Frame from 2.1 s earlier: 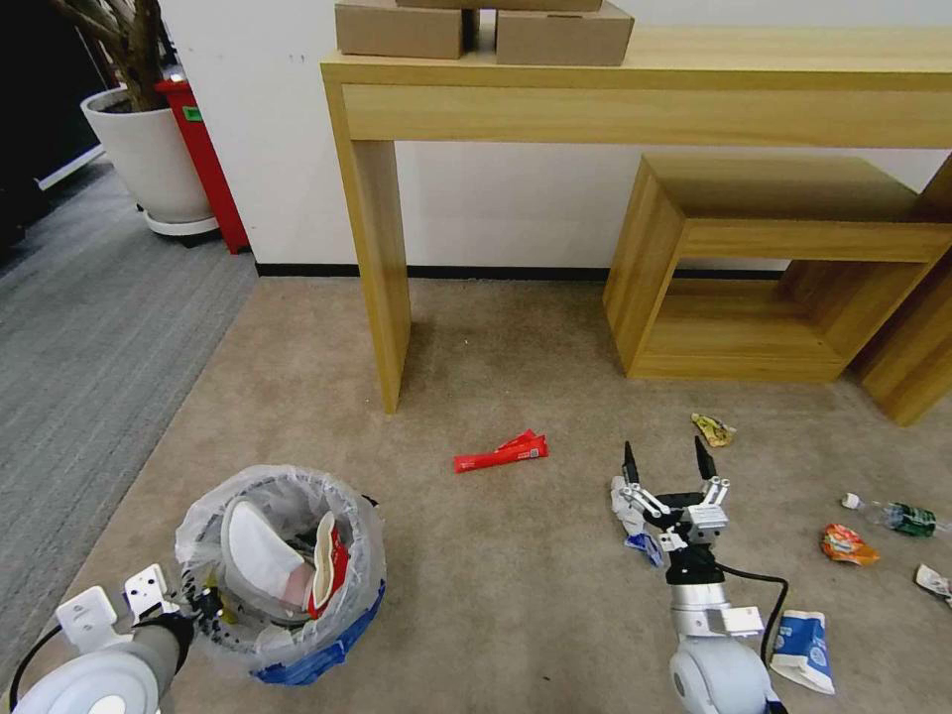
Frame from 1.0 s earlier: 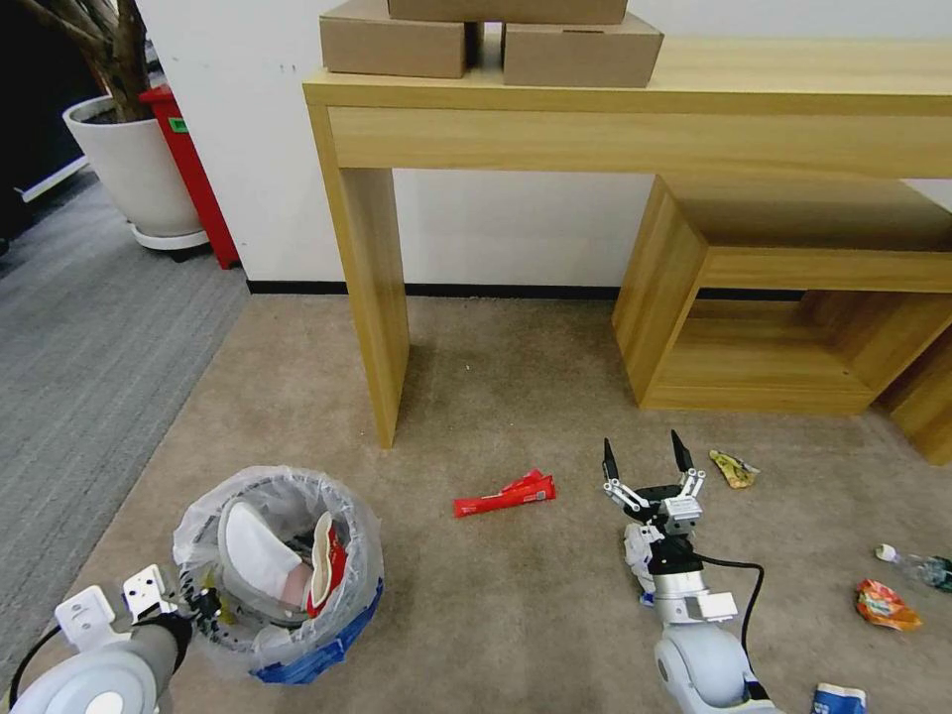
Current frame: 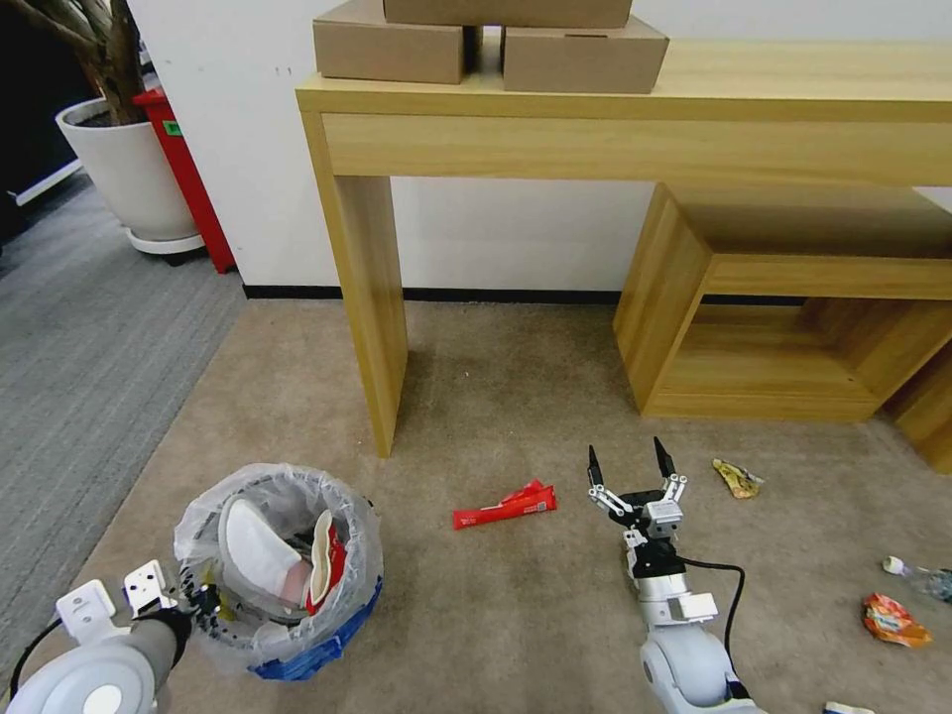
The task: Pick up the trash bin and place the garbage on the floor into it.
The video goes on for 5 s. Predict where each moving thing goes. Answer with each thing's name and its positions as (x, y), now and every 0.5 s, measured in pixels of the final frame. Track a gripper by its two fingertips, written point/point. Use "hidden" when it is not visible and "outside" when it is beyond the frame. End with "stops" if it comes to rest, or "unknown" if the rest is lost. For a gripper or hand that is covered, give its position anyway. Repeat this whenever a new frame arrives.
robot's left gripper: (214, 591)/(215, 591) (214, 589)/(214, 589) (212, 587)/(213, 587) (230, 577)/(231, 577) (226, 582)/(226, 581) (225, 589)/(225, 589) (228, 596)/(229, 596) (228, 604)/(228, 604) (228, 604)/(228, 603) stops
robot's right gripper: (656, 441)/(592, 449) (675, 419)/(608, 424) (684, 386)/(618, 395) (588, 400)/(551, 434) (519, 424)/(511, 474) (458, 433)/(467, 484) (476, 458)/(482, 508) (486, 484)/(485, 533) (486, 493)/(479, 540) (493, 494)/(483, 540) (490, 502)/(480, 548)

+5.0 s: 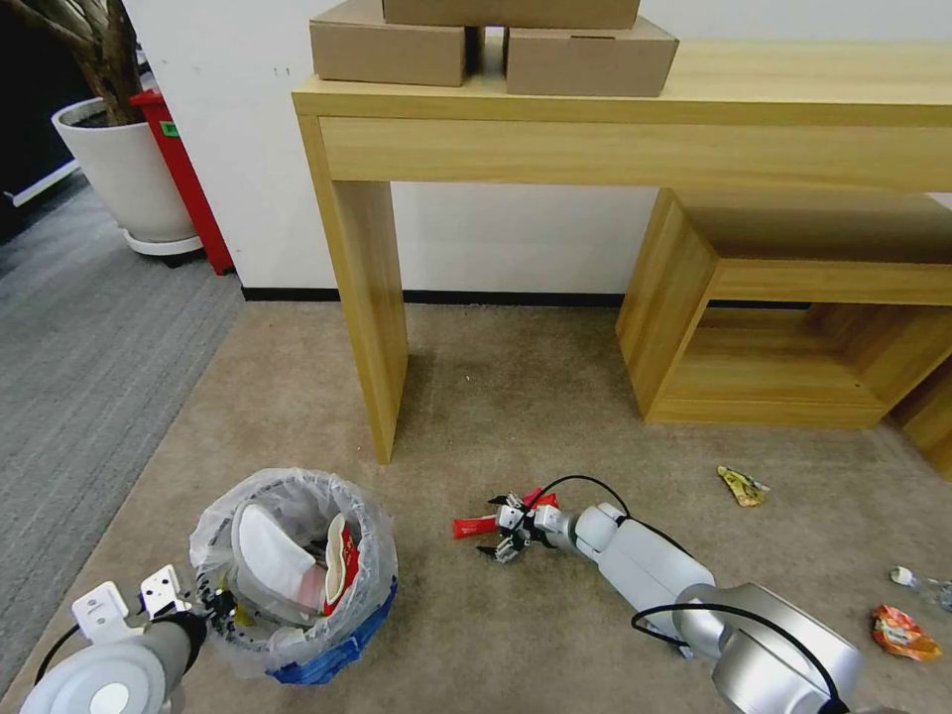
red wrapper: (509, 515) (508, 519) (507, 527) (508, 535) (514, 524) (500, 495) (449, 456) (394, 433) (325, 469) (285, 496) (284, 503)
robot's right gripper: (490, 502)/(480, 548) (486, 513)/(476, 551) (477, 527)/(474, 539) (474, 529)/(474, 529) (472, 518)/(471, 518) (505, 461)/(505, 461) (485, 365)/(485, 365) (333, 408)/(333, 408) (247, 444)/(247, 445) (230, 467)/(230, 468) (226, 472)/(218, 486)

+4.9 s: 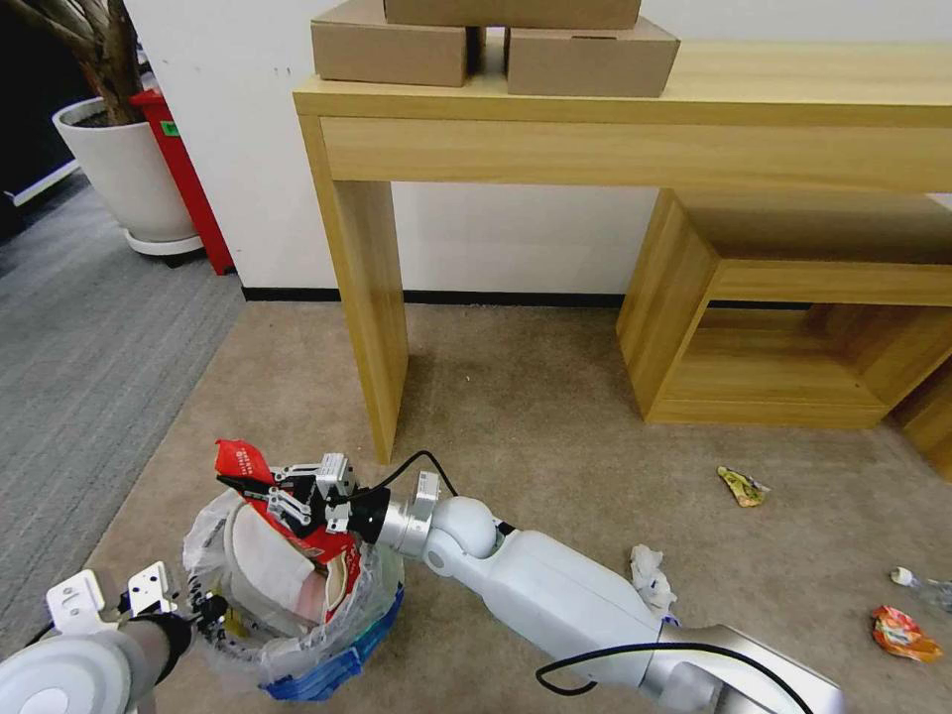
blue trash bin with plastic liner: (295, 586) (297, 592) (299, 588) (299, 587) (299, 586) (300, 589) (300, 589) (305, 576) (310, 568) stops
red wrapper: (284, 506) (284, 494) (295, 496) (296, 495) (296, 492) (285, 501) (277, 504) (283, 491) (291, 481) stops
robot's left gripper: (227, 606)/(227, 606) (228, 607)/(228, 607) (230, 606)/(230, 606) (227, 610)/(228, 609) (232, 606)/(232, 606) (232, 608)/(232, 608) (233, 609)/(233, 608) (236, 593)/(237, 593) (245, 579)/(245, 579) (245, 577)/(245, 577) (243, 572)/(243, 571)
robot's right gripper: (224, 476)/(221, 481) (245, 442)/(220, 486) (269, 421)/(231, 489) (266, 460)/(239, 538) (334, 460)/(324, 535) (322, 416)/(307, 490) (436, 349)/(409, 407) (554, 351)/(509, 392) (671, 357)/(612, 385) (763, 373)/(687, 388) (759, 391)/(682, 404)

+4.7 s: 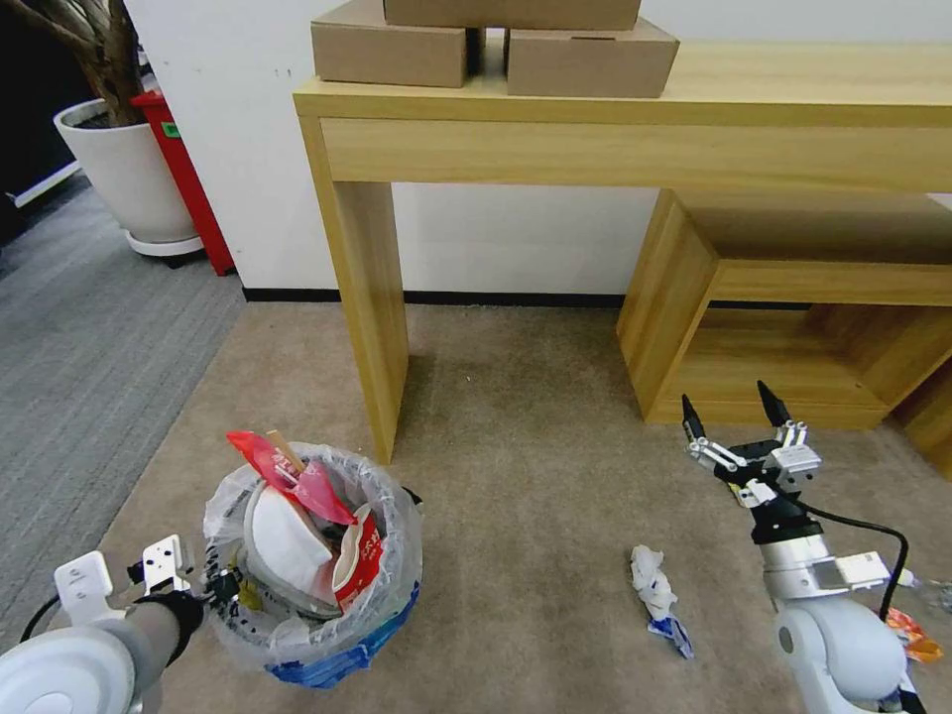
blue trash bin with plastic liner: (312, 565) (315, 563) (317, 564) (319, 565) (321, 567) (322, 565) (306, 565) (269, 567) (255, 569) stops
red wrapper: (295, 477) (297, 476) (299, 478) (301, 480) (303, 482) (304, 482) (298, 492) (282, 512) (280, 527) stops
crumpled white and blue wrapper: (656, 598) (656, 598) (617, 583) (571, 566) (525, 548) (492, 544) (474, 543) stops
flattened blue and white paper cup: hidden hidden hidden hidden (696, 608) (666, 589) (647, 577) stops
robot's left gripper: (242, 574)/(243, 574) (245, 571)/(245, 571) (246, 574)/(247, 574) (249, 573)/(250, 573) (251, 575)/(252, 575) (251, 576)/(252, 576) (247, 571)/(247, 571) (202, 582)/(202, 582) (183, 590)/(184, 590) stops
robot's right gripper: (760, 386)/(684, 400) (769, 396)/(690, 409) (810, 398)/(723, 409) (843, 405)/(751, 414) (852, 405)/(760, 413) (849, 402)/(757, 410) (814, 383)/(730, 399) (637, 375)/(583, 412) (518, 414)/(484, 462) (538, 429)/(504, 468) (529, 452)/(491, 481)

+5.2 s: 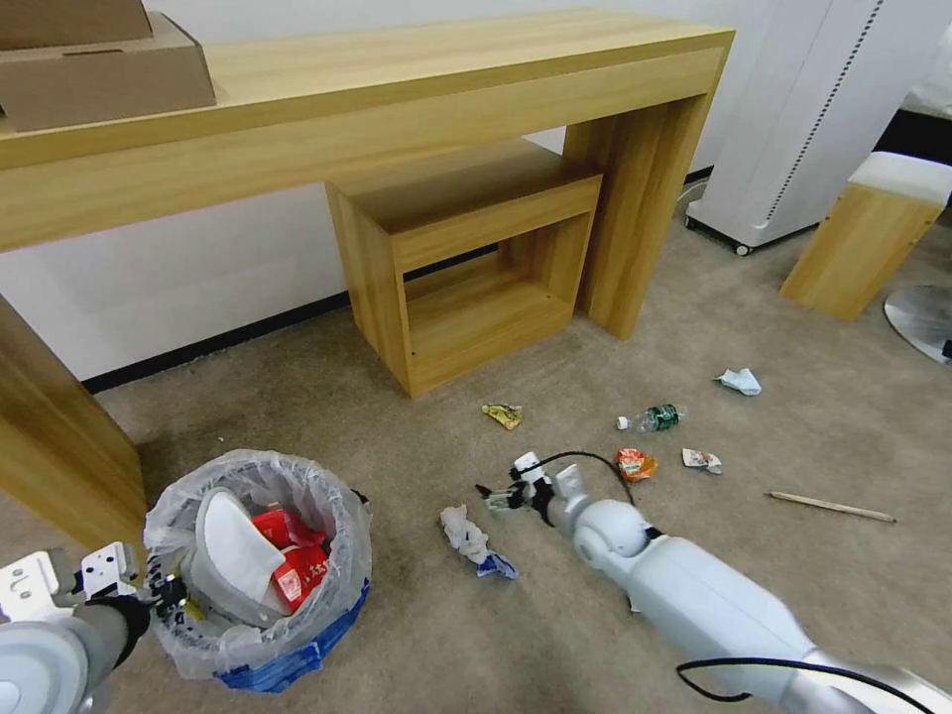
blue trash bin with plastic liner: (259, 570) (259, 575) (262, 578) (264, 583) (265, 580) (265, 580) (266, 586) (266, 590) (266, 594) stops
red wrapper: (286, 530) (285, 536) (287, 538) (289, 541) (292, 538) (292, 539) (293, 543) (293, 546) (293, 550) stops
crumpled white and blue wrapper: (474, 543) (474, 543) (474, 543) (473, 542) (473, 535) (452, 495) (399, 405) (338, 465) (277, 526) (254, 568) (286, 582)
robot's left gripper: (185, 586)/(185, 586) (186, 592)/(186, 592) (189, 598)/(189, 598) (190, 602)/(190, 602) (193, 599)/(193, 599) (195, 598)/(195, 598) (193, 605)/(193, 605) (192, 617)/(192, 617) stops
robot's right gripper: (519, 459)/(480, 484) (490, 499)/(449, 521) (485, 517)/(445, 539) (481, 526)/(446, 545) (474, 522)/(460, 529) (461, 485)/(461, 485) (394, 404)/(394, 405) (268, 423)/(267, 424) (232, 535)/(232, 535) (255, 555)/(248, 569) (284, 515)/(257, 562)

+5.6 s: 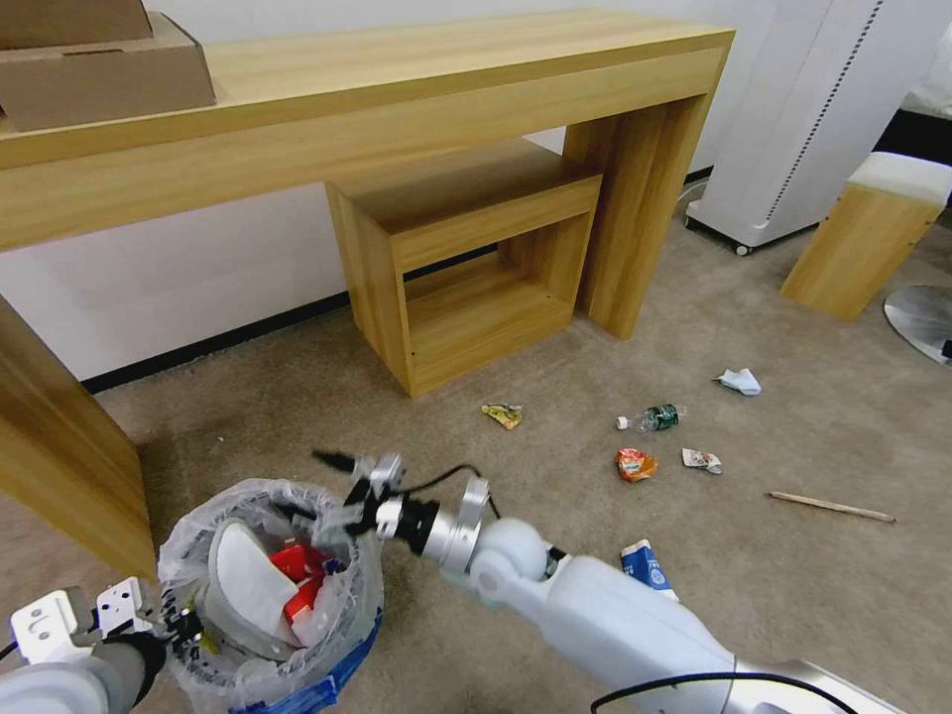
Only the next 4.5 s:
blue trash bin with plastic liner: (271, 602) (283, 598) (297, 593) (315, 588) (319, 590) (317, 599) (314, 605) stops
red wrapper: (297, 561) (308, 557) (320, 553) (339, 550) (343, 552) (341, 560) (337, 566) stops
crumpled white and blue wrapper: (324, 599) (335, 599) (346, 597) (360, 593) (364, 596) (361, 605) (357, 610) stops
robot's left gripper: (198, 620)/(199, 620) (206, 618)/(206, 618) (224, 610)/(224, 610) (243, 597)/(243, 597) (247, 595)/(247, 595) (246, 607)/(247, 607) (243, 612)/(243, 611) stops
robot's right gripper: (316, 453)/(275, 503) (432, 348)/(387, 375) (644, 329)/(588, 348) (822, 372)/(745, 388) (812, 479)/(747, 489) (735, 541)/(682, 543) (705, 536)/(654, 536) (660, 552)/(612, 555) (663, 568)/(615, 572) (647, 567)/(620, 569)

